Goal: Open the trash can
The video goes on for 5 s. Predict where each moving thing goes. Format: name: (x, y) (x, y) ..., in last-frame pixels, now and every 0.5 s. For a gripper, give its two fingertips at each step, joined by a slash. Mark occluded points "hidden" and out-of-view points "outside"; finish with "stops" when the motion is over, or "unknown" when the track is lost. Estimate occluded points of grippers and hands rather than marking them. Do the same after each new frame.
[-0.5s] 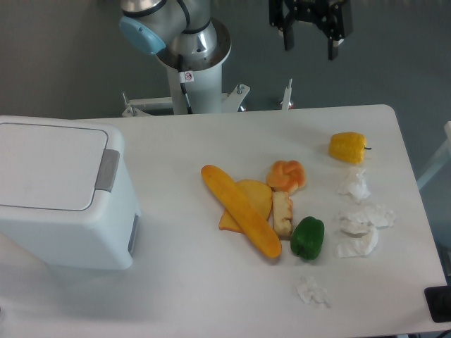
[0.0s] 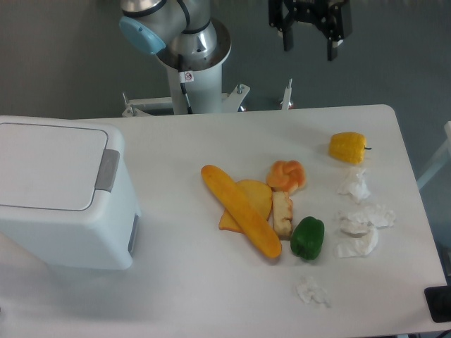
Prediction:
gripper: (333, 57)/(293, 49) (328, 61)/(288, 52) (315, 64)/(271, 57) (290, 72)/(244, 64) (270, 73)/(220, 64) (235, 84)/(182, 72) (238, 105)/(184, 94) (230, 122)/(178, 111) (205, 161)/(153, 147) (188, 179)/(136, 165) (176, 183)/(125, 168)

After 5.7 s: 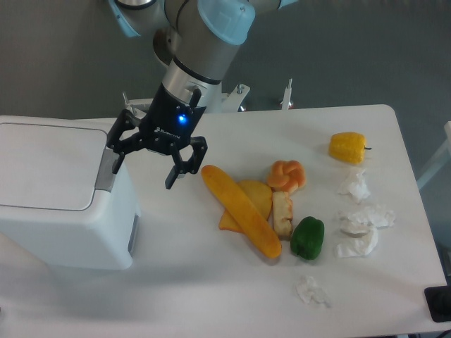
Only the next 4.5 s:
white trash can lid: (48, 166) (48, 166) (48, 166) (48, 166) (48, 166) (34, 158) (4, 139) stops
gripper: (166, 185)/(117, 171) (166, 186)/(118, 173) (166, 187)/(118, 173) (163, 188)/(115, 174) (163, 188)/(116, 174) (163, 188)/(116, 174) (164, 189)/(115, 175) (173, 186)/(120, 170) (187, 179)/(131, 162) (210, 163)/(156, 148)

